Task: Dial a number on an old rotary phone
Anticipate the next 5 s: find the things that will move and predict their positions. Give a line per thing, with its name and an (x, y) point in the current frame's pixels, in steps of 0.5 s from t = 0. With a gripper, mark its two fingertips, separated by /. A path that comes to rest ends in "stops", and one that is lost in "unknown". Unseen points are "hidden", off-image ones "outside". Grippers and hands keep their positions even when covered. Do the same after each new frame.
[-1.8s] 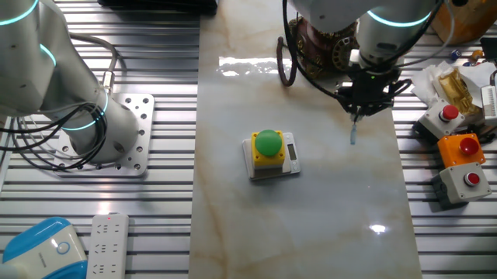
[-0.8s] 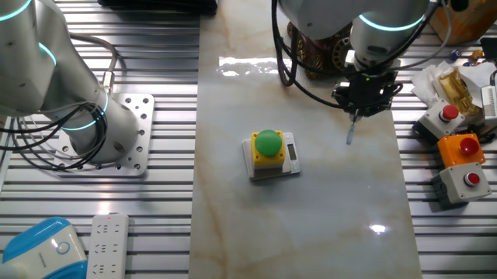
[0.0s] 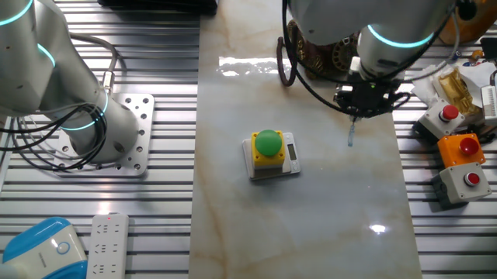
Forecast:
light blue stylus: (352, 136) (353, 136) (353, 136) (350, 130) (347, 121) (341, 108) (333, 93) (326, 84) (322, 78) (320, 76) (318, 74)
gripper: (355, 118)/(355, 118) (355, 118)/(355, 118) (355, 117)/(355, 117) (354, 115)/(355, 116) (349, 103)/(350, 103) (344, 91)/(344, 91) (338, 80)/(338, 80) (331, 71)/(332, 71) (326, 63)/(327, 63) (324, 60)/(324, 60) (323, 60)/(324, 60)

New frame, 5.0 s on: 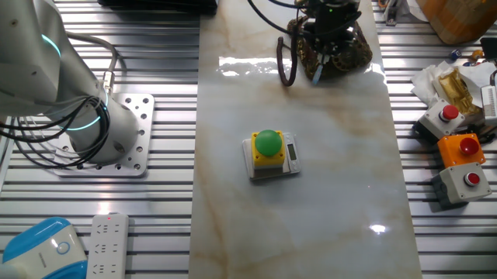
light blue stylus: (318, 74) (322, 74) (327, 77) (333, 83) (335, 85) (334, 85) stops
gripper: (323, 60)/(324, 60) (324, 61)/(324, 61) (327, 63)/(328, 63) (334, 70)/(334, 70) stops

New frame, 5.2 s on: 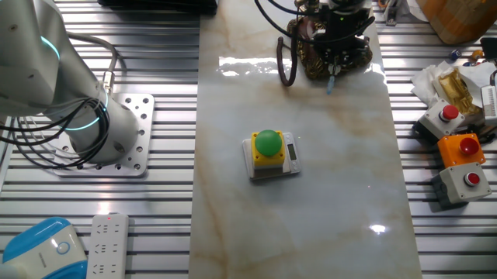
light blue stylus: (331, 84) (335, 87) (339, 90) (347, 93) (351, 95) (352, 97) stops
gripper: (334, 71)/(335, 71) (336, 73)/(336, 73) (349, 74)/(349, 74) (348, 76)/(349, 76) (353, 83)/(354, 83) stops

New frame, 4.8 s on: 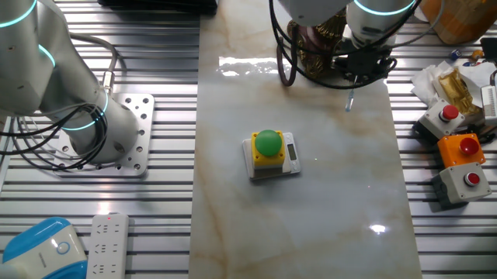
light blue stylus: (350, 100) (350, 100) (349, 101) (349, 102) (356, 95) (363, 88) (370, 81) (380, 77) (388, 67) (394, 59) (385, 60)
gripper: (354, 84)/(355, 85) (355, 84)/(355, 85) (355, 84)/(355, 84) (355, 84)/(355, 84) (355, 84)/(356, 84) (359, 79)/(360, 79) (373, 66)/(373, 66) (380, 61)/(380, 61) (386, 56)/(386, 56) (387, 44)/(388, 44) (375, 48)/(376, 47)

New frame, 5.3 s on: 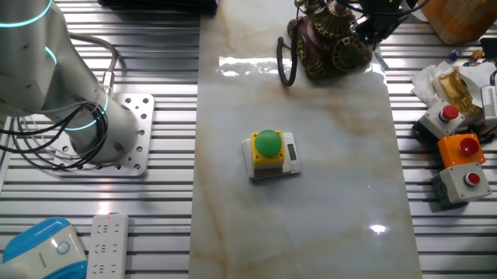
light blue stylus: (381, 60) (377, 64) (375, 66) (373, 67) (373, 68) (372, 68) (370, 69) (365, 68) (360, 66) (357, 65) (357, 65)
gripper: (371, 48)/(372, 48) (366, 51)/(367, 50) (363, 53)/(363, 53) (363, 53)/(363, 53) (363, 53)/(363, 53) (363, 53)/(364, 53) (363, 53)/(363, 53) (362, 53)/(362, 53) (358, 52)/(358, 51) (348, 51)/(349, 51) (349, 50)/(350, 50)

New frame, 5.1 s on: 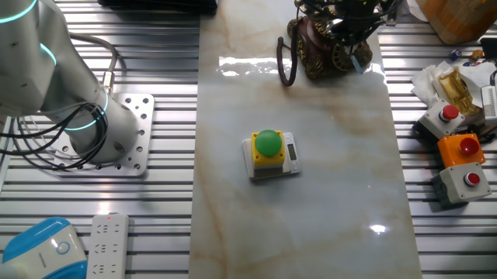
light blue stylus: (356, 64) (355, 65) (354, 67) (354, 67) (356, 67) (356, 67) (356, 66) (360, 66) (364, 70) (369, 74) (369, 80)
gripper: (349, 51)/(349, 50) (347, 52)/(348, 52) (347, 53)/(347, 53) (347, 54)/(348, 54) (350, 53)/(350, 53) (350, 53)/(351, 53) (350, 53)/(351, 53) (353, 53)/(354, 53) (359, 55)/(360, 55) (363, 57)/(364, 57) (365, 63)/(365, 63)

